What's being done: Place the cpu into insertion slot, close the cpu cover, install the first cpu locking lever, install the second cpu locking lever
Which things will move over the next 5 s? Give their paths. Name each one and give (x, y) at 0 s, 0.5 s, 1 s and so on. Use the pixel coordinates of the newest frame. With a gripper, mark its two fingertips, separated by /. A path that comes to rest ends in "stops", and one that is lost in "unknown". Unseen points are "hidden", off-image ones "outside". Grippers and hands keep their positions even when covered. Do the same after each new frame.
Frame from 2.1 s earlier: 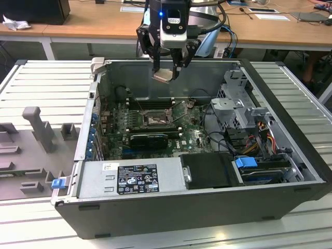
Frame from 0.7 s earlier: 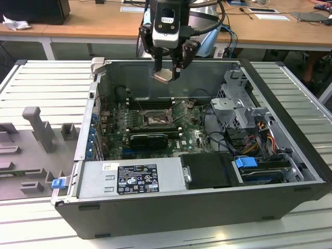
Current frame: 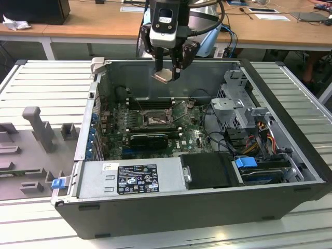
gripper: (174, 80)/(160, 72) (174, 80)/(161, 72) (174, 80)/(161, 72) (174, 80)/(162, 72) (174, 80)/(162, 72) (174, 81)/(162, 72) (174, 83)/(163, 74) (174, 83)/(164, 74) (174, 84)/(165, 74) (173, 86)/(165, 76) (173, 87)/(166, 77)

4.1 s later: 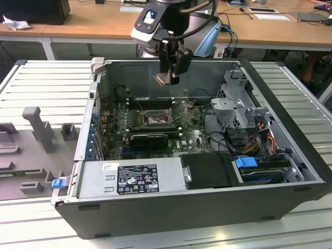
silver square CPU: (165, 79) (166, 80) (166, 81) (166, 82) (166, 83) (165, 86) (165, 90) (165, 94) (164, 97) (164, 101) (164, 103)
gripper: (173, 84)/(165, 75) (173, 86)/(165, 76) (173, 87)/(166, 77) (172, 88)/(167, 77) (172, 89)/(167, 78) (171, 93)/(167, 82) (171, 97)/(167, 86) (170, 101)/(166, 90) (170, 105)/(166, 94) (169, 107)/(166, 96) (169, 110)/(166, 100)

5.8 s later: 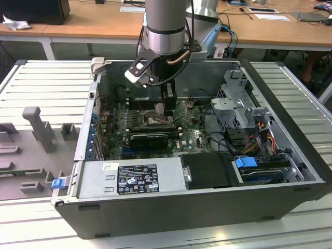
silver square CPU: (163, 109) (162, 111) (161, 112) (159, 114) (158, 115) (158, 115) stops
gripper: (168, 116)/(166, 105) (166, 119)/(164, 108) (165, 120)/(163, 109) (162, 121)/(160, 110) (160, 121)/(159, 111) (160, 122)/(158, 112) (159, 123)/(158, 113) stops

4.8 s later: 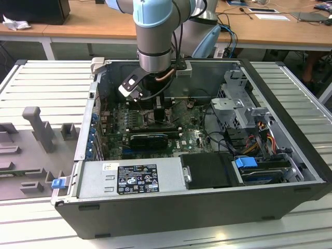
gripper: (159, 124)/(158, 114) (159, 123)/(158, 112) (159, 119)/(158, 113) (159, 115)/(159, 115) (159, 114)/(159, 114) (159, 113)/(159, 113) (161, 113)/(161, 113) stops

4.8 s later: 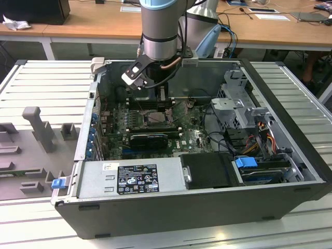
gripper: (161, 112)/(161, 112) (161, 111)/(161, 111) (162, 111)/(162, 111) (162, 111)/(162, 111) (162, 111)/(162, 111) (162, 111)/(162, 111) (162, 111)/(162, 110) (163, 110)/(163, 110) (163, 107)/(163, 107) stops

